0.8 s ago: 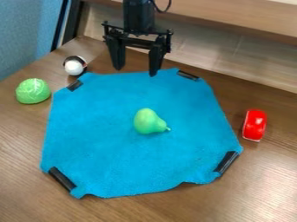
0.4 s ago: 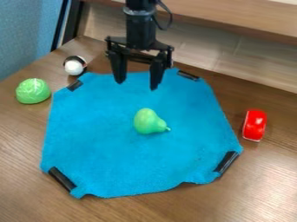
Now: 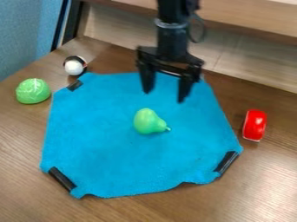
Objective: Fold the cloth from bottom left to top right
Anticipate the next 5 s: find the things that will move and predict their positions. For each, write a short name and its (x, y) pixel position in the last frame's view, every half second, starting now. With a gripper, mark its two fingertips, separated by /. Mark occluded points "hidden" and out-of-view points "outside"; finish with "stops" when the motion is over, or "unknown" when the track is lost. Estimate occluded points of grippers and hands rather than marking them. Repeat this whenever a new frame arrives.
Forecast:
blue cloth: (137, 133) (137, 133) (137, 133) (138, 133) (140, 133) (139, 135) (130, 132) (122, 129) (118, 124) (114, 118) (110, 113)
green pear: (150, 121) (150, 121) (150, 121) (150, 122) (153, 122) (159, 124) (158, 124) (158, 124) hidden hidden hidden
black robot gripper: (147, 93)/(181, 102) (179, 116)/(214, 128) (194, 138)/(229, 153) (201, 154)/(236, 170) (207, 160)/(236, 175) (213, 156)/(223, 163) (198, 132)/(207, 138) (180, 109)/(188, 114) (152, 93)/(160, 98) (129, 81)/(136, 85) (106, 69)/(113, 72)

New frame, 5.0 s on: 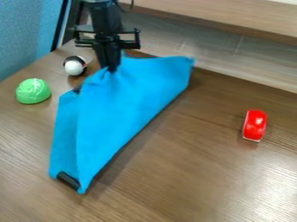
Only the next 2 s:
blue cloth: (110, 113) (105, 113) (102, 113) (102, 114) (103, 119)
black robot gripper: (106, 69)/(113, 72) (97, 78)/(104, 81) (93, 85)/(100, 88) (89, 89)/(109, 91) (95, 82)/(124, 89)

